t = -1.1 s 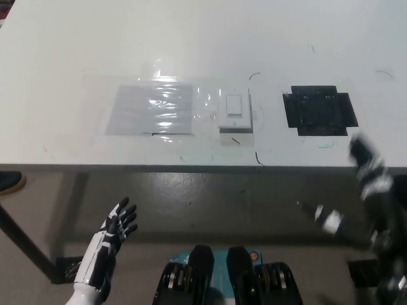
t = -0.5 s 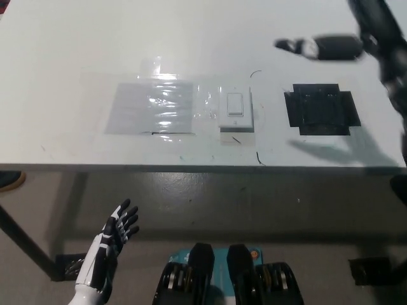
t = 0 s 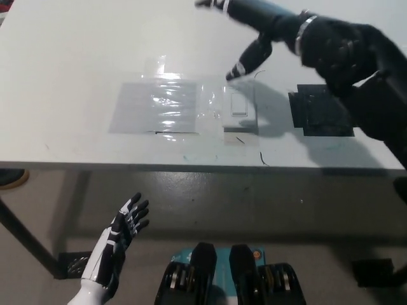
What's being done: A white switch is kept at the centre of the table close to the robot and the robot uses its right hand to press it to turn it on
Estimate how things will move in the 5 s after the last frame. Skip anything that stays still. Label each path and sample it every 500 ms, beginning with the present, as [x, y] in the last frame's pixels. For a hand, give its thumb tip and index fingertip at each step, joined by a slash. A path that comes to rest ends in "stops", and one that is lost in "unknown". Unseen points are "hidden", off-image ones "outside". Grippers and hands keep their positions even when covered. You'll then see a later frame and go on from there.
left robot hand: [120, 214]/[139, 194] [120, 214]/[139, 193] [120, 213]/[139, 191] [118, 209]/[138, 188] [118, 209]/[138, 188] [118, 208]/[138, 187] [118, 212]/[137, 190] [117, 220]/[137, 198] [118, 219]/[138, 198] [119, 212]/[139, 191] [113, 207]/[133, 188]
right robot hand: [228, 78]/[196, 4] [240, 126]/[202, 76] [231, 153]/[194, 106] [243, 158]/[206, 113] [254, 152]/[218, 106] [257, 161]/[219, 114] [256, 162]/[218, 116] [252, 158]/[217, 109] [288, 95]/[281, 22] [322, 201]/[355, 121] [277, 267]/[310, 200]

